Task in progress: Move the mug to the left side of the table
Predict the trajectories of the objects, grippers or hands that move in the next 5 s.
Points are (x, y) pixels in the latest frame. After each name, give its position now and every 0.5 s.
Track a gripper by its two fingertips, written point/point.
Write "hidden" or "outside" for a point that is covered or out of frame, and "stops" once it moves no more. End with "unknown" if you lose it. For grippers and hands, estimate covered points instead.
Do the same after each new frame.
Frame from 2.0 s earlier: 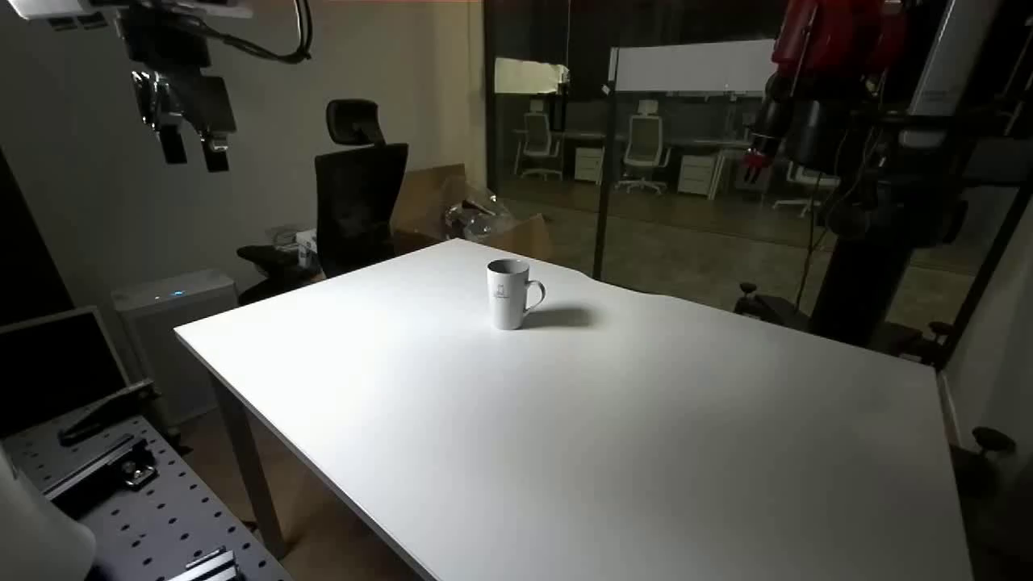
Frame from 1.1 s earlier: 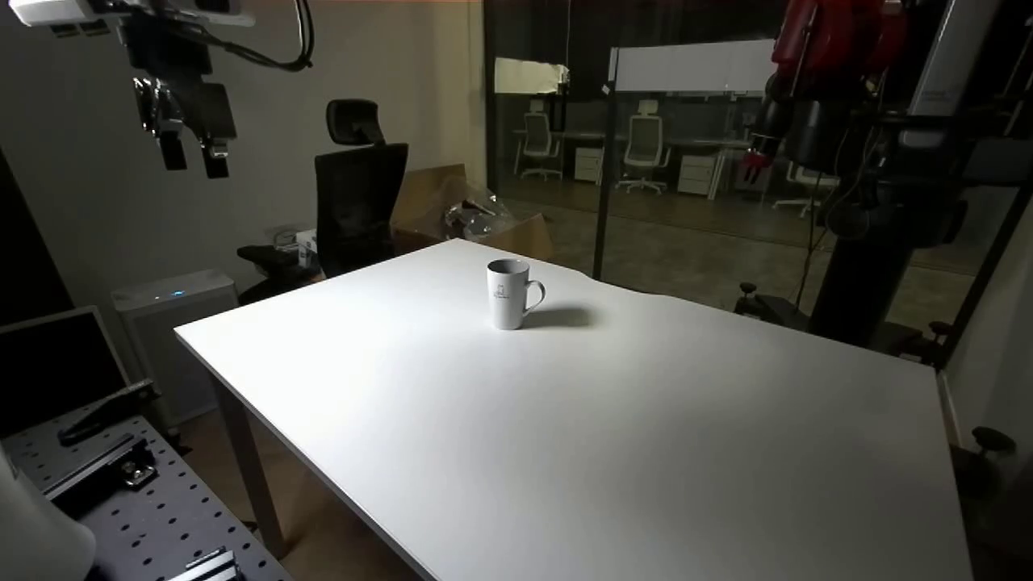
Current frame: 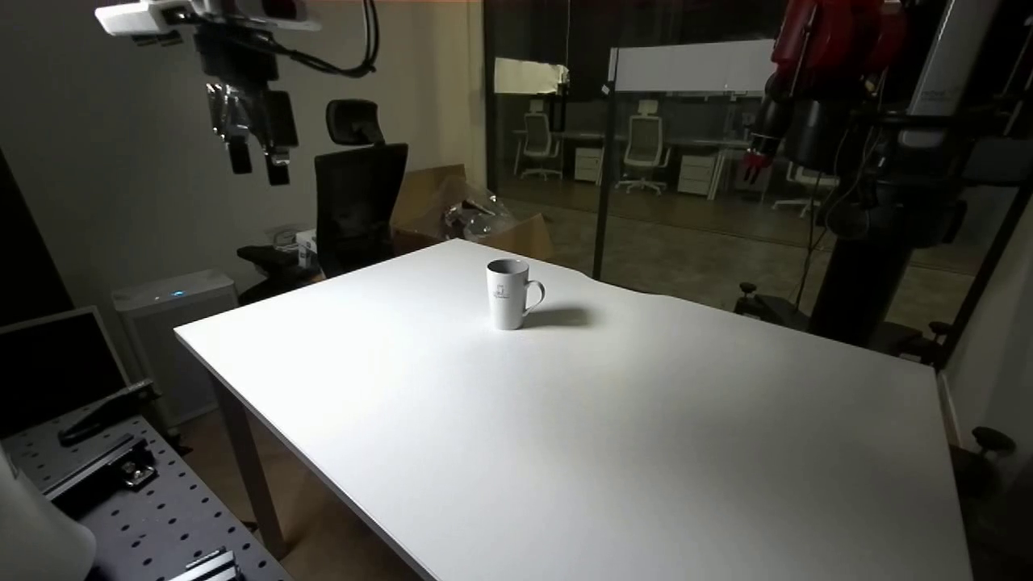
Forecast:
black robot gripper: (242, 173)/(279, 184) (260, 174)/(297, 185) (332, 167)/(373, 177) (376, 174)/(416, 184) (414, 183)/(453, 194) (455, 193)/(491, 204) (506, 207)/(534, 221) (512, 227)/(542, 240) (505, 246)/(539, 256) (510, 256)/(545, 266) (513, 270)/(547, 279)

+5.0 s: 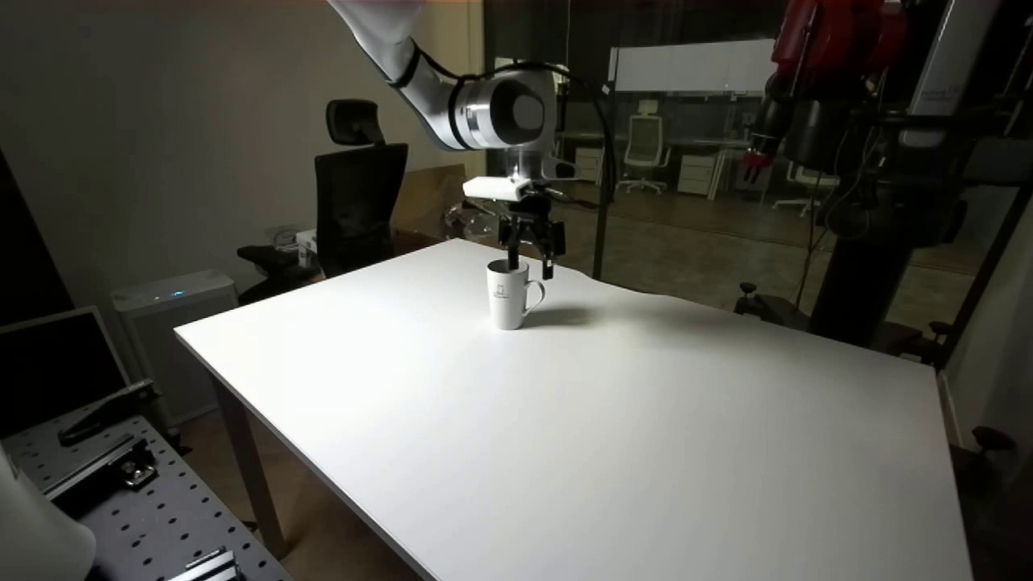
white mug: (510, 295) (510, 295) (508, 294) (510, 287) (507, 285) (494, 283) (446, 279) (430, 285) (428, 288) (432, 290) (437, 292)
black robot gripper: (513, 270)/(547, 279) (515, 273)/(546, 281) (518, 274)/(529, 279) (521, 271)/(524, 272) (518, 270)/(522, 271) (505, 269)/(509, 271) (457, 266)/(462, 270) (442, 272)/(446, 274) (437, 275)/(447, 279) (435, 276)/(456, 283) (434, 277)/(465, 287)

